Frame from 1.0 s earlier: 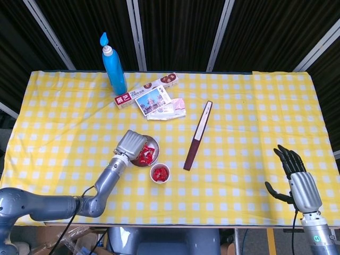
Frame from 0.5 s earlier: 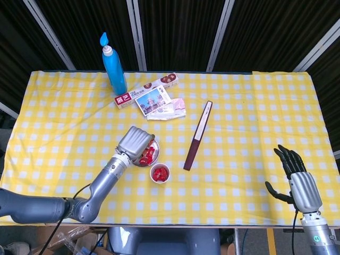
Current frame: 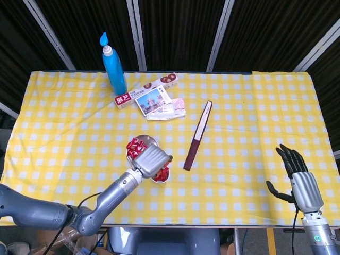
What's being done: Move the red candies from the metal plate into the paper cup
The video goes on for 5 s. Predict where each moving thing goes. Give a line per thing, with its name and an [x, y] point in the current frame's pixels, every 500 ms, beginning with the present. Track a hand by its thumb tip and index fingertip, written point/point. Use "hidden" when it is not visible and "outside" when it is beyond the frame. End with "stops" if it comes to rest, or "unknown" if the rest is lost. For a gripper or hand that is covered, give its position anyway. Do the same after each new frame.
red wrapped candy: hidden hidden [146, 149] [146, 149] [146, 149] [147, 148] [148, 147] [159, 160] [161, 171] stops
left robot hand: [162, 168]/[167, 164] [159, 171]/[171, 157] [147, 158]/[157, 142] [139, 154]/[145, 140] [140, 154]/[144, 144] [143, 151]/[147, 144] [144, 149]/[148, 143] [155, 162]/[159, 155] [158, 173]/[164, 165] [159, 170]/[169, 154] [138, 154]/[144, 136]

